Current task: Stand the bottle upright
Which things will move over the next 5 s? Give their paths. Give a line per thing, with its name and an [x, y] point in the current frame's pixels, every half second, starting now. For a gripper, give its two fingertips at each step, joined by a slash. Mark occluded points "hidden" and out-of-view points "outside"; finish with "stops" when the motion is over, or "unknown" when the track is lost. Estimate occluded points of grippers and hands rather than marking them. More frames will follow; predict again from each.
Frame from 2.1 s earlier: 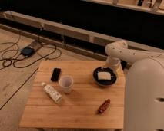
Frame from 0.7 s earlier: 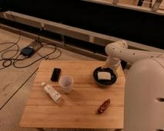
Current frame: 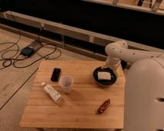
robot's right gripper: [103, 71]/[117, 78] [102, 71]/[117, 78] [90, 70]/[106, 73] [76, 74]/[93, 73] [64, 79]/[80, 73] [53, 85]/[69, 77] [48, 91]/[62, 80] [44, 94]/[57, 81] [44, 94]/[57, 82] [44, 94]/[57, 83] [45, 95]/[58, 84]

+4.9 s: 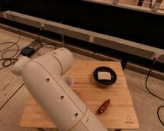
robot's right gripper: [45, 95]/[58, 84] [45, 96]/[58, 84] [45, 96]/[57, 84] [44, 99]/[56, 86] [45, 98]/[56, 86] [49, 95]/[53, 91] [48, 91]/[48, 91] [40, 89]/[41, 88] [36, 89]/[37, 88] [37, 89]/[38, 88] [38, 87]/[39, 86]

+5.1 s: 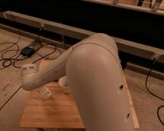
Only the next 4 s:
white plastic bottle: [41, 88] [41, 85] [41, 84] [41, 84] [41, 85] [40, 85] [42, 86] stops
robot's right gripper: [38, 86]/[39, 85] [38, 84]/[39, 84] [39, 84]/[39, 83] [39, 82]/[39, 82] [40, 84]/[40, 83] [38, 87]/[40, 84] [38, 89]/[43, 83] [38, 90]/[45, 81] [37, 94]/[48, 79]

